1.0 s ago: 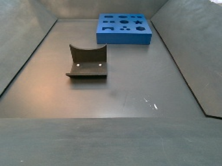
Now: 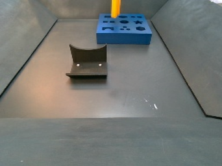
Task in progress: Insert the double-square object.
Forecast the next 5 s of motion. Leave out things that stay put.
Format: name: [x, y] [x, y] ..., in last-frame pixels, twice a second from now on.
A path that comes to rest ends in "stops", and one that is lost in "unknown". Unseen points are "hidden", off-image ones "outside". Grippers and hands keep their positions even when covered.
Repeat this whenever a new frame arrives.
yellow double-square peg: [116, 8] [116, 8] [117, 8] [117, 8] [117, 8] [115, 7] [112, 7] [110, 8] [107, 9] [108, 11] [108, 12]

